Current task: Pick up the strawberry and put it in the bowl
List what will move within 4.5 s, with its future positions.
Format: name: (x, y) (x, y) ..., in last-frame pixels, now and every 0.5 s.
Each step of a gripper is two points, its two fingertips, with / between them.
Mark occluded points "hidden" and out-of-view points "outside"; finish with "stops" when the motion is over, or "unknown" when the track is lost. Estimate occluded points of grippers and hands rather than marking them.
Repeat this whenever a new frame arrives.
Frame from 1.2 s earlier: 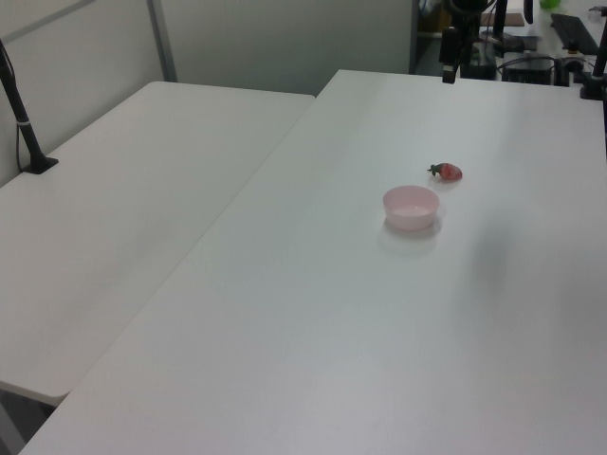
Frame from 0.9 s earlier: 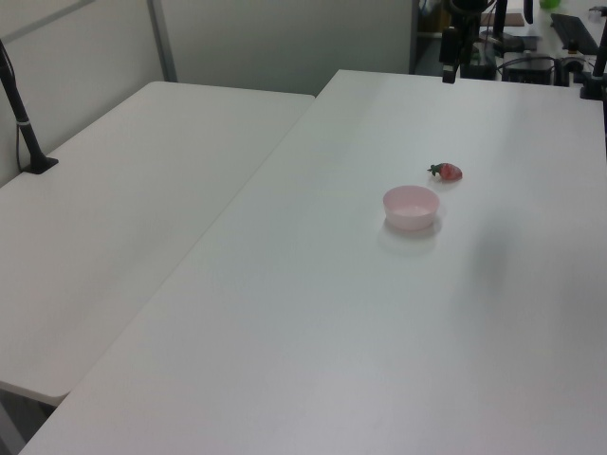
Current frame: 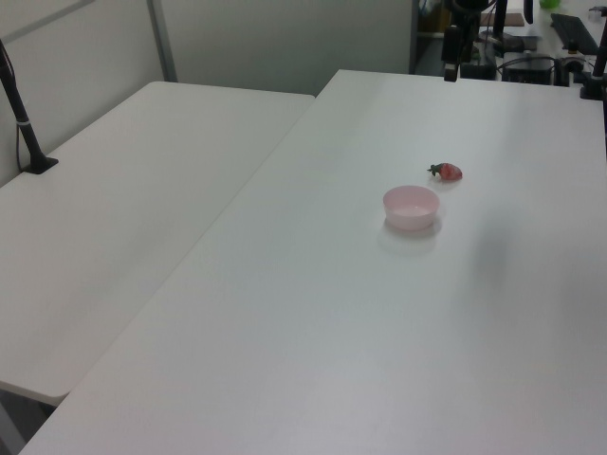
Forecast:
red strawberry: (448, 172) (448, 172) (448, 172) (448, 172) (445, 171) (431, 165) (415, 175) (409, 203) (409, 209) (409, 209)
gripper: (463, 62)/(450, 80) (475, 55)/(478, 73) (454, 113)/(458, 134) (446, 147)/(449, 168) (447, 168)/(448, 180) (431, 162)/(429, 171) (416, 177)/(413, 187) (408, 175)/(401, 195) (437, 105)/(418, 126) (504, 43)/(482, 60)

